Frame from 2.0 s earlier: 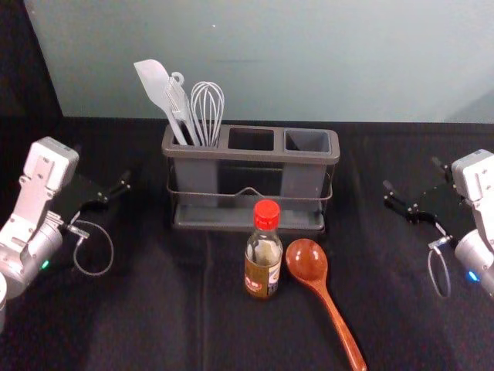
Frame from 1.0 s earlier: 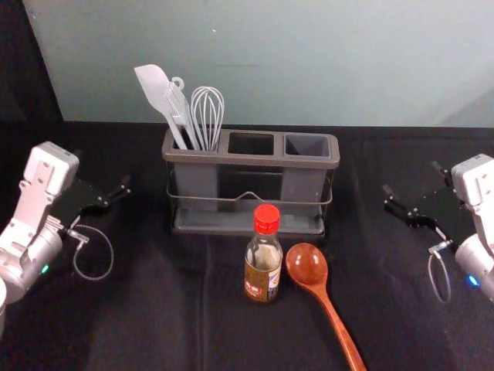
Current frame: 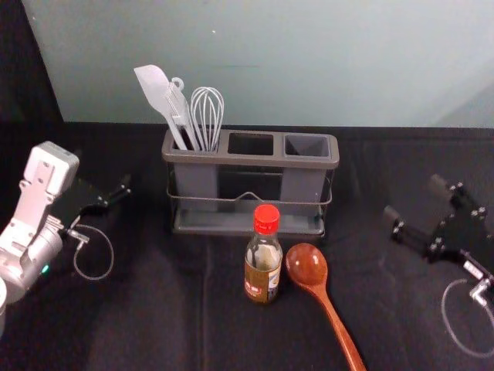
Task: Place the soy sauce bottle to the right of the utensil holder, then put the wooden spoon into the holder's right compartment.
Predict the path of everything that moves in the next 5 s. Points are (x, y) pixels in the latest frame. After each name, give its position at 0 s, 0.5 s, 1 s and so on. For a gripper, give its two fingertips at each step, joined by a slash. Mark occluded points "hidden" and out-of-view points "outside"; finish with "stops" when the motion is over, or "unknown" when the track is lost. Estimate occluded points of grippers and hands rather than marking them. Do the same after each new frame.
soy sauce bottle with red cap: (263, 254) (263, 254) (263, 254) (263, 254) (264, 254) (266, 253) (268, 252) (286, 245) (328, 227) (371, 209) (376, 192)
robot's right gripper: (385, 214)/(428, 182) (319, 257)/(346, 211) (278, 257)/(301, 209) (247, 242)/(270, 197) (239, 237)/(262, 192) (242, 229)/(258, 199) (247, 222)/(256, 205) (280, 214)/(291, 196) (390, 202)/(403, 186) (392, 172)/(405, 159) (365, 153)/(378, 141)

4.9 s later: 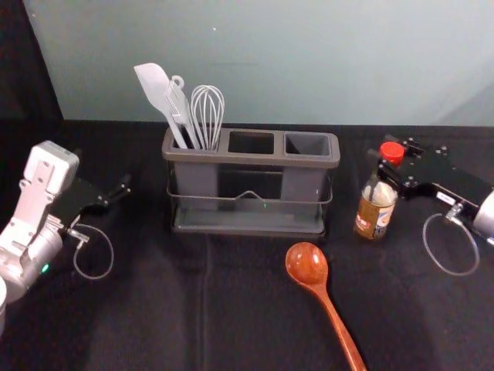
soy sauce bottle with red cap: (378, 193) (369, 188) stops
robot's right gripper: (368, 154)/(381, 142) (358, 148)/(371, 136) (356, 149)/(369, 138) (351, 153)/(374, 133) (348, 157)/(381, 129) (364, 139)/(404, 106) (326, 176)/(367, 135) (287, 252)/(329, 222) (288, 269)/(331, 247) (281, 271)/(323, 252) (282, 268)/(323, 249)

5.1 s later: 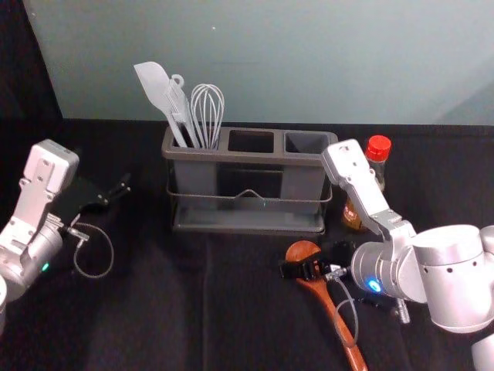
wooden spoon: (323, 298) (323, 298) (323, 298) (323, 298) (328, 264) (334, 221) (332, 150) (324, 59) (306, 57) (298, 68) (305, 88)
robot's right gripper: (282, 269)/(324, 250) (280, 272)/(322, 253) (278, 271)/(319, 252) (282, 270)/(316, 254) (278, 258)/(311, 242) (285, 197)/(319, 171) (306, 82)/(348, 53) (284, 19)/outside (262, 19)/outside (256, 37)/(294, 13) (277, 51)/(315, 28)

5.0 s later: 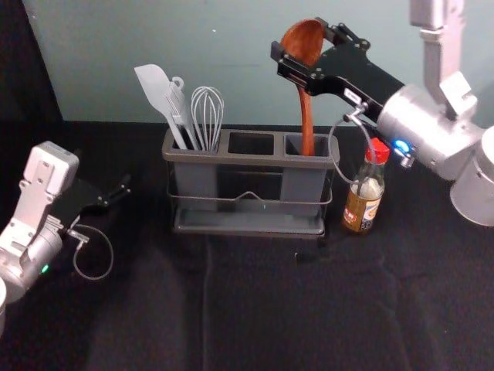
wooden spoon: (305, 88) (313, 113) (315, 137) (317, 144) (319, 152) (320, 155) stops
robot's right gripper: (277, 51)/(315, 28) (298, 80)/(335, 56) (296, 110)/(333, 87) (296, 121)/(332, 99) (293, 123)/(336, 96) (293, 122)/(336, 95) (306, 107)/(353, 79) (346, 104)/(403, 77) (386, 128)/(453, 102) (386, 170)/(452, 146) (373, 191)/(435, 169)

